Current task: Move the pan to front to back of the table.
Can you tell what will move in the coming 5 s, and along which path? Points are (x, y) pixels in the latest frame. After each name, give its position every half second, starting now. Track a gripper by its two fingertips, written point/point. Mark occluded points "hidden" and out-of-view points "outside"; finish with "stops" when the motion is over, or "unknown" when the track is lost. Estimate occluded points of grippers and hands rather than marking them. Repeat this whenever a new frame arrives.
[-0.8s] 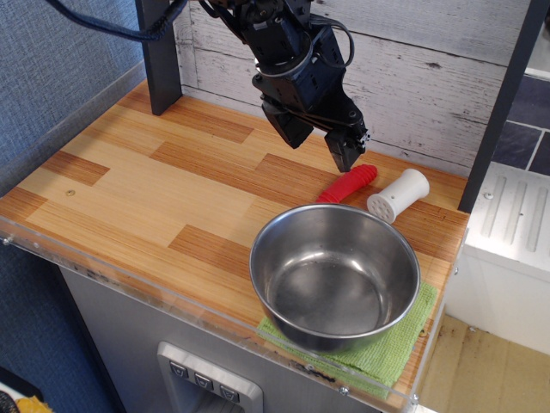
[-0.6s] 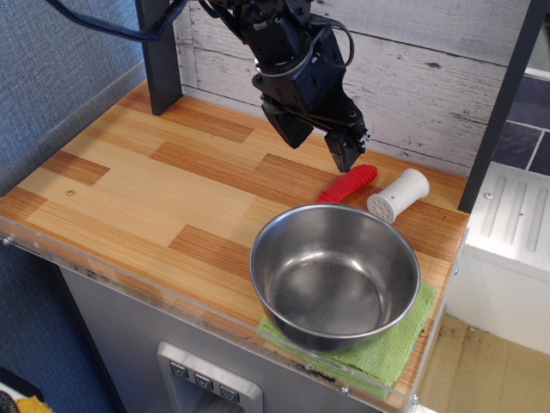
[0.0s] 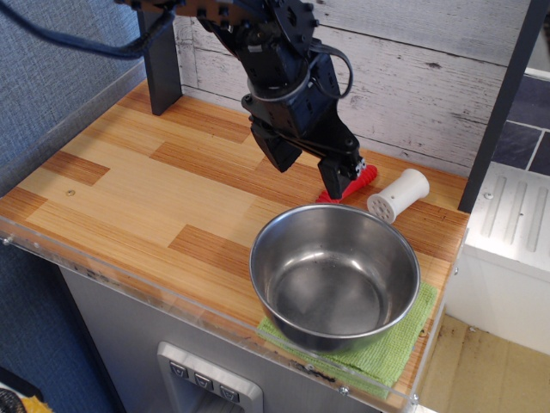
steel pan: (334, 278) (334, 278) (339, 281) (335, 279) (342, 282) (343, 280) (326, 251) (278, 189) (209, 157) (179, 138) (178, 130)
black robot gripper: (282, 171)/(335, 199) (273, 204)/(327, 241) (258, 249)/(318, 296) (261, 258)/(299, 285) (269, 266)/(288, 275) (270, 260)/(286, 269) (254, 235)/(268, 243) (208, 187)/(222, 193) (146, 165)/(161, 168) (120, 154)/(138, 153) (116, 156)/(146, 151)

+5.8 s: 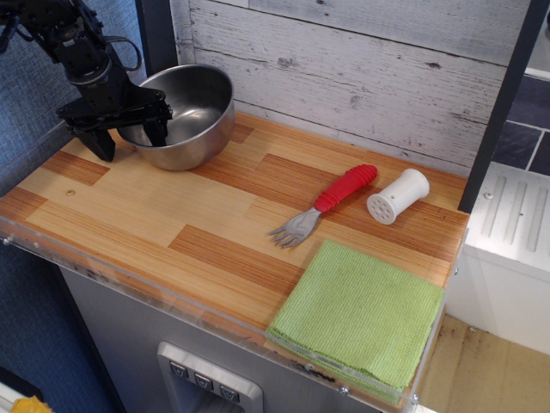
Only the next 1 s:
steel pan: (177, 118) (183, 121) (188, 124)
black robot gripper: (108, 160)/(160, 148) (112, 132)/(166, 123) (116, 104)/(172, 99)

